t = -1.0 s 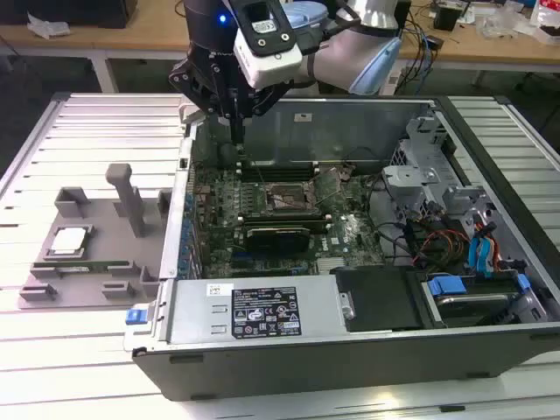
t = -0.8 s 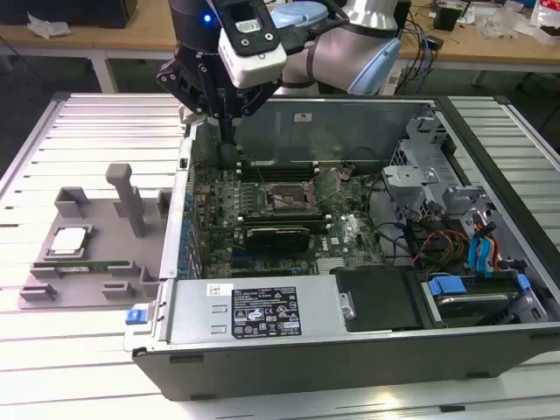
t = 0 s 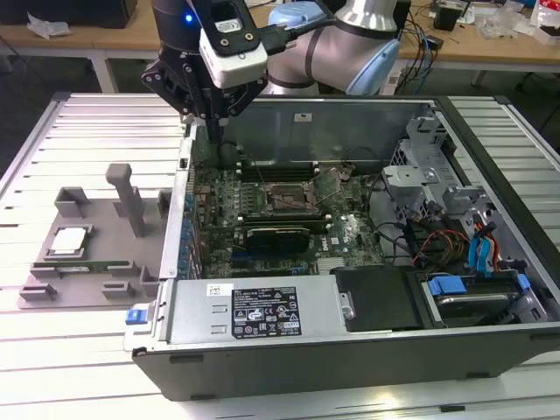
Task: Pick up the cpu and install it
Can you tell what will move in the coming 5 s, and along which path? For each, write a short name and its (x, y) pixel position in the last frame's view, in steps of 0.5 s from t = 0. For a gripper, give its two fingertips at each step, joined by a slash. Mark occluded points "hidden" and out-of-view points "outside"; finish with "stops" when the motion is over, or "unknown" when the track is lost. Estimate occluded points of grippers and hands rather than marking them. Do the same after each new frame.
gripper: (218, 140)/(217, 140) (213, 140)/(213, 140) (203, 141)/(203, 141) (193, 141)/(193, 141) (183, 141)/(183, 141) (178, 142)/(178, 142) (172, 142)/(172, 142) (168, 142)/(167, 142) (162, 142)/(161, 142) (155, 143)/(155, 143) (151, 143)/(150, 143)

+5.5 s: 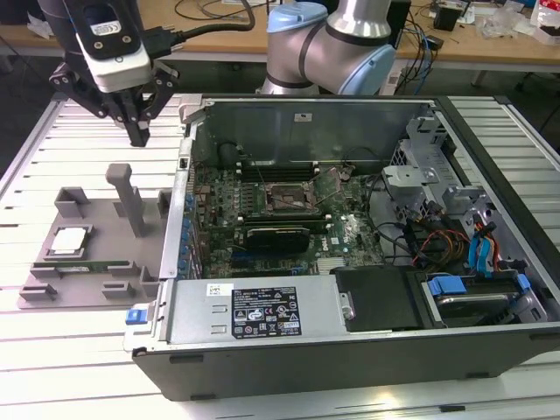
gripper: (144, 143)/(144, 143) (139, 144)/(138, 144) (132, 144)/(132, 144) (126, 144)/(125, 144) (119, 145)/(119, 145) (113, 145)/(113, 145) (106, 145)/(106, 145) (101, 146)/(100, 146) (96, 146)/(95, 146) (88, 146)/(88, 146) (80, 147)/(80, 147)

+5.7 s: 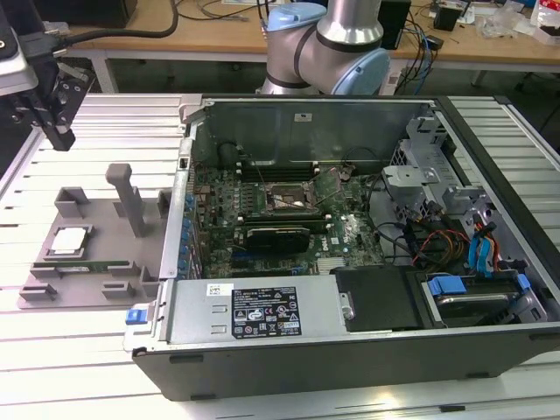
gripper: (70, 147)/(69, 147) (66, 148)/(66, 148) (59, 148)/(59, 148) (54, 148)/(54, 148) (46, 149)/(46, 149) (38, 149)/(38, 149) (34, 150)/(33, 150) (30, 150)/(29, 150) (23, 150)/(23, 150) (17, 151)/(17, 151) (12, 151)/(11, 151)

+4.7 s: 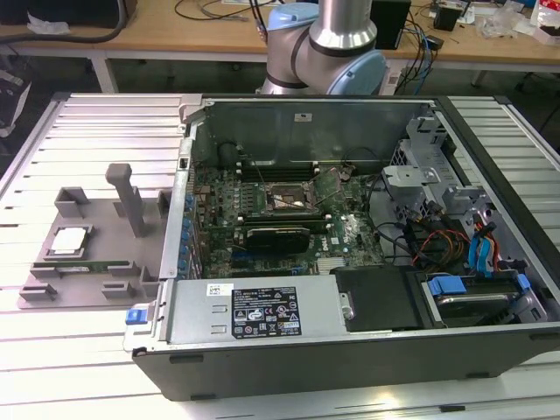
gripper: (15, 151)/(14, 151) (10, 151)/(9, 151) (6, 151)/(6, 151) (6, 152)/(5, 152) (6, 152)/(5, 152) (20, 151)/outside (23, 151)/outside (24, 152)/outside (25, 154)/outside (26, 156)/outside (28, 159)/outside

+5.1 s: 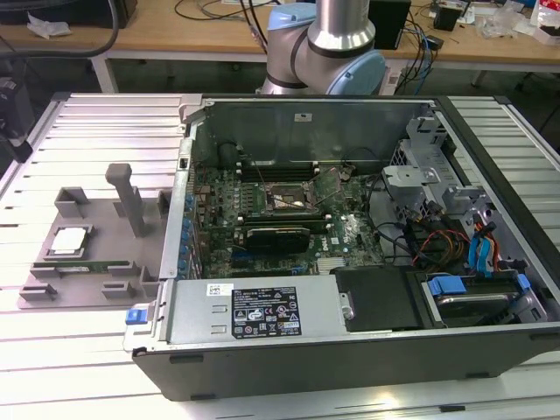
gripper: (28, 159)/outside (30, 161)/outside (31, 164)/outside (32, 166)/outside (33, 168)/outside (34, 169)/outside (36, 171)/outside (37, 174)/(2, 173) (39, 176)/(4, 175) (41, 179)/(6, 179) (42, 181)/(7, 180)

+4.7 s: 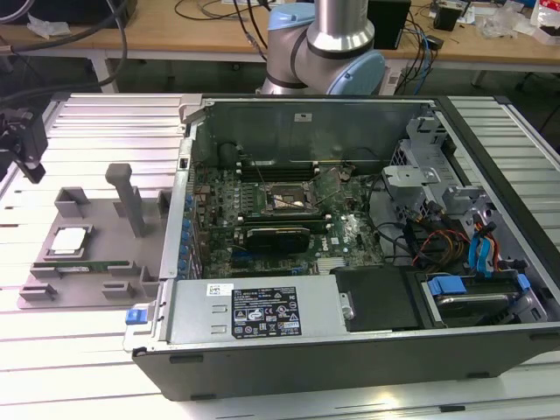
gripper: (41, 180)/(7, 179) (43, 182)/(8, 181) (44, 184)/(10, 183) (45, 186)/(11, 185) (46, 187)/(12, 187) (48, 190)/(14, 189) (49, 192)/(16, 192) (50, 194)/(17, 193) (51, 196)/(18, 195) stops

